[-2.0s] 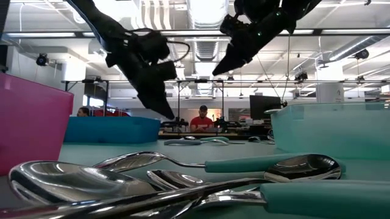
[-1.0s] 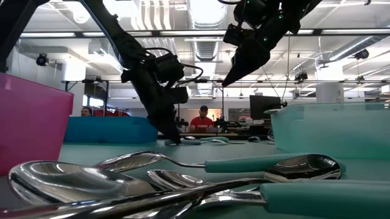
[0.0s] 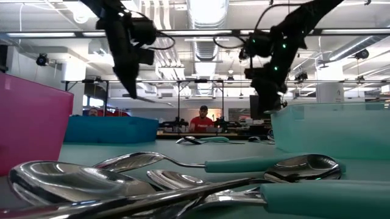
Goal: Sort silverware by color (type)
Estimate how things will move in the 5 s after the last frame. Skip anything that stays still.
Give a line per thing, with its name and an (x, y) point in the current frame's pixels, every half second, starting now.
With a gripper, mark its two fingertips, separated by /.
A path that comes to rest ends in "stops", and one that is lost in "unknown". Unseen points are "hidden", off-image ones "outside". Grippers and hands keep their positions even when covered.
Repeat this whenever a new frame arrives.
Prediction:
all-metal spoon: hidden hidden hidden hidden hidden (214, 49) (212, 41) (211, 36) (211, 37) (211, 40) (212, 36)
robot's left gripper: (135, 98)/(135, 97) (107, 110)/(109, 110) (113, 110)/(114, 111) (114, 110)/(115, 110) (141, 99)/(143, 94) (189, 65)/(189, 62) (213, 60)/(214, 57) (219, 56)/(220, 51) (220, 52)/(220, 51) (219, 55)/(219, 54) (216, 60)/(216, 59)
robot's right gripper: (260, 113)/(262, 112) (272, 125)/(275, 125) (285, 135)/(289, 135) (294, 150)/(298, 150) (282, 128)/(282, 128) (226, 63)/(226, 63) (210, 39)/(210, 39) (210, 38)/(210, 38) (210, 39)/(210, 39) (211, 41)/(211, 42) (229, 37)/(230, 41)

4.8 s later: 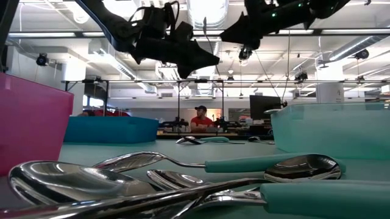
all-metal spoon: (211, 44) (213, 24) hidden hidden hidden hidden hidden hidden hidden hidden hidden
all-metal spoon: (262, 141) (262, 141) (262, 141) (262, 141) (262, 141) (262, 141) (262, 141) (260, 141) (255, 128) (249, 95) (238, 58)
robot's left gripper: (218, 60)/(218, 59) (217, 41)/(216, 40) outside outside outside (134, 43)/(131, 36) (169, 64)/(169, 63) (171, 68)/(171, 68) (168, 67)/(168, 67) (175, 69)/(176, 69) (198, 70)/(201, 69)
robot's right gripper: (220, 36)/(221, 39) (238, 52)/(239, 56) (237, 56)/(238, 61) (241, 52)/(241, 56) (251, 63)/(252, 67) (257, 80)/(258, 83) (266, 132)/(268, 132) (255, 141)/(258, 141) (254, 141)/(254, 141) (248, 111)/(248, 111) (231, 53)/(231, 53)

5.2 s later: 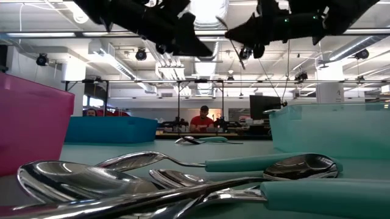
all-metal spoon: (230, 40) (225, 26) (221, 21) (214, 21) (213, 26) hidden (29, 12) hidden hidden hidden hidden
all-metal spoon: (208, 142) (208, 142) (208, 142) (208, 142) (208, 142) (208, 142) (208, 142) (208, 142) (209, 141) (211, 141) (207, 127)
robot's left gripper: (206, 56)/(210, 55) (210, 28)/(214, 23) (216, 18)/(219, 11) (217, 18)/(218, 15) (216, 17)/(216, 17) (160, 23)/(160, 23) outside outside outside outside (17, 48)/(11, 44)
robot's right gripper: (226, 36)/(226, 37) (219, 14)/(219, 15) (214, 4)/(214, 5) (206, 1)/(206, 1) (209, 8)/(209, 11) (235, 22)/(233, 29) (228, 74)/(229, 76) (225, 119)/(227, 118) (215, 133)/(215, 131) (211, 146)/(211, 144) (212, 130)/(212, 130)

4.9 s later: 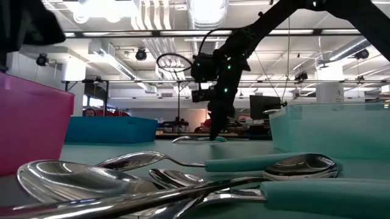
all-metal spoon: (212, 141) (185, 75) (161, 24) (157, 18) (155, 17) (153, 16) (149, 15) (148, 12) hidden hidden hidden
robot's left gripper: (5, 52)/outside (111, 33)/(110, 32) (124, 18)/(126, 17) (131, 12)/(137, 10) (141, 1)/outside outside outside outside outside outside outside
robot's right gripper: (214, 138)/(214, 138) (180, 71)/(180, 71) (154, 3)/(154, 3) outside outside outside outside (180, 17)/(178, 20) (187, 99)/(187, 99) (186, 129)/(187, 128) (189, 138)/(189, 136)

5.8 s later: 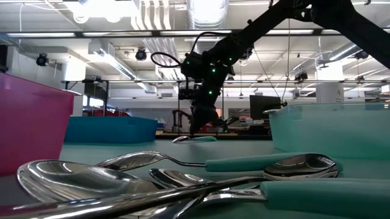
teal-handled spoon: (195, 139) (191, 139) (187, 139) (183, 139) (182, 139) (180, 138) (185, 130) (200, 112) (226, 82) (280, 73) (326, 91)
robot's left gripper: outside outside outside outside outside outside outside outside (15, 36)/outside (65, 35)/(54, 35) (84, 19)/(73, 14)
robot's right gripper: (194, 132)/(194, 130) (190, 131)/(189, 129) (191, 134)/(191, 132) (191, 143)/(191, 140) (183, 132)/(183, 130) (182, 140)/(181, 138) (176, 139)/(176, 138) (189, 135)/(189, 135) (212, 73)/(212, 73) (264, 71)/(264, 71) (308, 87)/(308, 88)

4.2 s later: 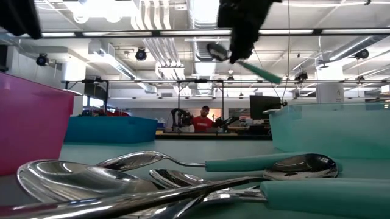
teal-handled spoon: (243, 63) (298, 80) (326, 91) hidden hidden hidden hidden hidden hidden hidden hidden
teal-handled spoon: (218, 164) (218, 164) (218, 164) (218, 164) (218, 164) (218, 164) (210, 162) (174, 154) (168, 153) (172, 155) (175, 154)
robot's left gripper: (36, 40)/(22, 36) (76, 31)/(66, 29) (75, 19)/(62, 12) (81, 7)/outside (137, 8)/outside (167, 53)/(164, 41) (191, 110)/(194, 113) (189, 158)/(193, 167) (172, 131)/(173, 138) (164, 157)/(164, 162) (164, 136)/(164, 138)
robot's right gripper: (231, 63)/(231, 63) (276, 72)/(276, 72) (343, 112)/(343, 113) outside (361, 39)/(355, 51) (372, 98)/(360, 104) outside/(387, 64) outside outside outside outside

